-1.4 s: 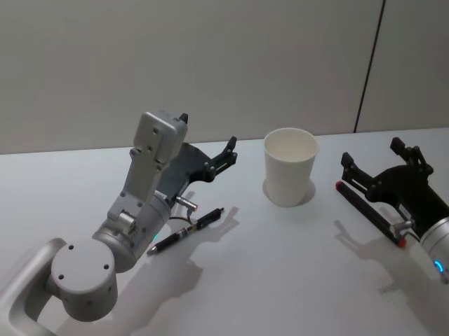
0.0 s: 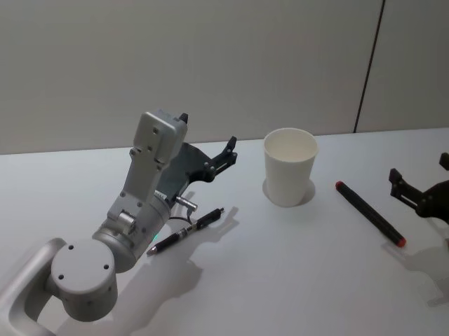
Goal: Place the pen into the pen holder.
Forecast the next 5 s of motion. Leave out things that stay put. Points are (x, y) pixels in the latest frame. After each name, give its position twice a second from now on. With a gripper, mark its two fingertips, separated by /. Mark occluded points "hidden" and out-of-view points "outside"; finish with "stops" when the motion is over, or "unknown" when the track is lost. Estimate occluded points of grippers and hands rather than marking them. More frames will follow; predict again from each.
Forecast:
robot's right gripper: (393, 172)/(443, 156) (399, 176)/(448, 162) (396, 183)/(443, 170) (376, 191)/(420, 177) (357, 198)/(398, 183) (344, 204)/(384, 188) (338, 207)/(378, 191) (337, 209)/(376, 193) (336, 211)/(375, 196) (336, 209)/(376, 195) (340, 199)/(380, 186)

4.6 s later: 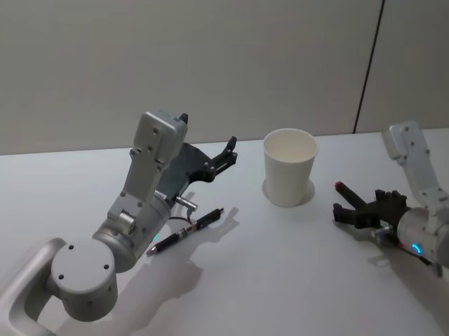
robot's right gripper: (337, 208)/(376, 194) (340, 198)/(381, 184) (338, 201)/(379, 187) (340, 208)/(380, 194) (340, 210)/(380, 196) (341, 210)/(378, 197) (343, 209)/(376, 198) (346, 207)/(375, 197) (348, 205)/(373, 197) (350, 204)/(372, 198) (357, 202)/(366, 200)

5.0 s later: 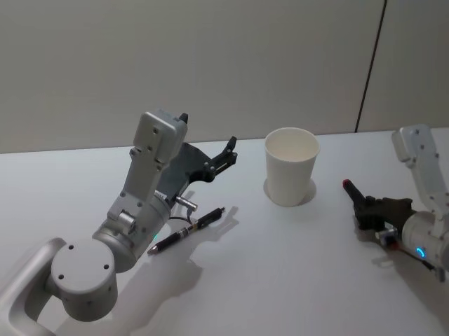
black marker with red ends: (370, 214) (370, 213) (370, 195) (373, 164) (375, 126) (365, 88) (337, 79) (309, 71) (296, 86) (289, 102) (293, 121)
robot's right gripper: (357, 202)/(366, 200) (358, 201)/(365, 198) (358, 182)/(365, 179) (362, 149)/(370, 146) (366, 111)/(375, 107) (355, 66)/(365, 62) (323, 50)/(332, 45) (298, 59)/(306, 54) (282, 75)/(290, 70) (274, 88)/(281, 83) (266, 95)/(278, 87)

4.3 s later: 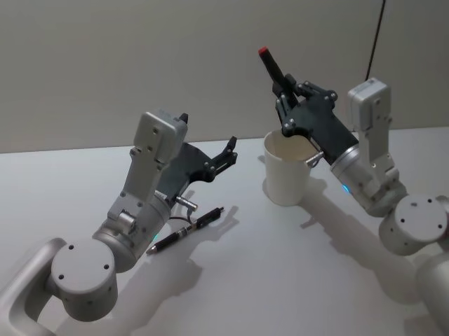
black marker with red ends: (288, 94) (291, 113) (295, 132) (299, 151) stops
robot's right gripper: (277, 83)/(285, 78) (270, 93)/(277, 87) (259, 99)/(281, 84) (252, 105)/(290, 79) (269, 91)/(312, 66) (287, 86)/(332, 64) (306, 103)/(352, 83) (330, 130)/(377, 114) (344, 153)/(392, 138) stops

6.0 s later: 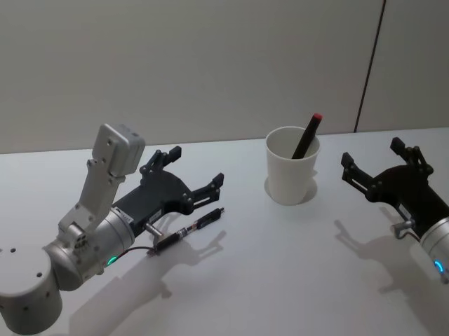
robot's left gripper: (181, 152)/(220, 179) (183, 174)/(218, 203) (179, 194)/(212, 223) (176, 207)/(207, 236) (173, 210)/(203, 238) (170, 213)/(200, 240) (168, 215)/(198, 242) (168, 217)/(197, 245) (173, 222)/(193, 242) (175, 226)/(189, 239) (177, 230)/(184, 236)

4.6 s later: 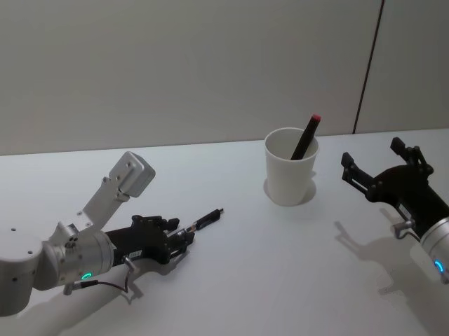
black retractable pen: (185, 232) (184, 230) (184, 227) (179, 210) (174, 180) (173, 152) (204, 151) (235, 150) (266, 149) (275, 150) (277, 150)
robot's left gripper: (176, 226)/(188, 238) (178, 230)/(182, 235) (178, 230)/(182, 235) (175, 210)/(180, 214) (165, 181)/(171, 185) (169, 155)/(175, 159) (198, 143)/(204, 148) (236, 146)/(242, 152) (261, 149)/(267, 154) (269, 149)/(275, 155) (272, 149)/(277, 154)

